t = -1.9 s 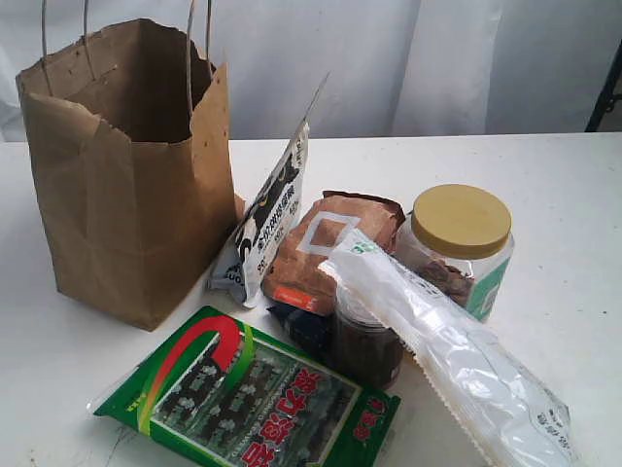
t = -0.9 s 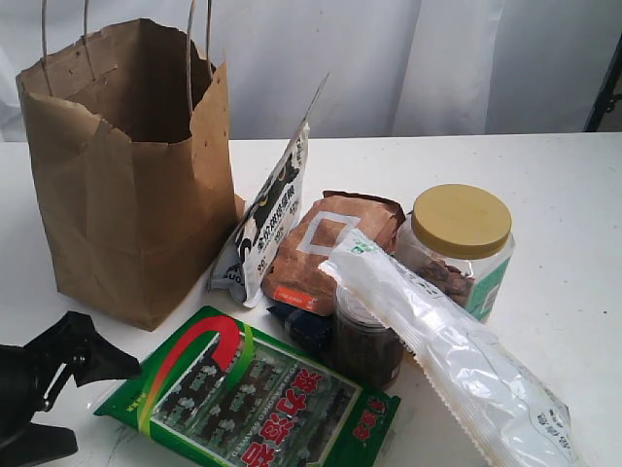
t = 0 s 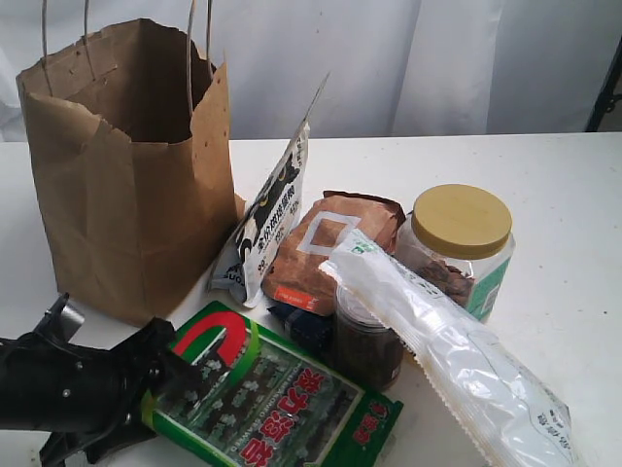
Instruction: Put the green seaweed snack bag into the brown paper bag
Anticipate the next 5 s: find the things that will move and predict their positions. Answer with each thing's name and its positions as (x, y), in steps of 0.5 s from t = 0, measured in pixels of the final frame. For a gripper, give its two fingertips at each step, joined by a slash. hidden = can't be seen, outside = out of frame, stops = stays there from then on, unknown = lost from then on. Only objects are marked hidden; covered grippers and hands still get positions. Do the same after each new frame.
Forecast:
green seaweed snack bag: (266, 400) (274, 420) (241, 413) (146, 271) (84, 145) (70, 47) (84, 12) (92, 20) (89, 96) (78, 177) (80, 177)
brown paper bag: (131, 173) (131, 173) (131, 173) (131, 173) (131, 173) (131, 173) (131, 173) (131, 173) (124, 175) (104, 182) (105, 182)
black robot gripper: (201, 378)/(157, 430) (194, 423)/(183, 353) (174, 391)/(144, 333) outside outside outside outside outside outside outside outside

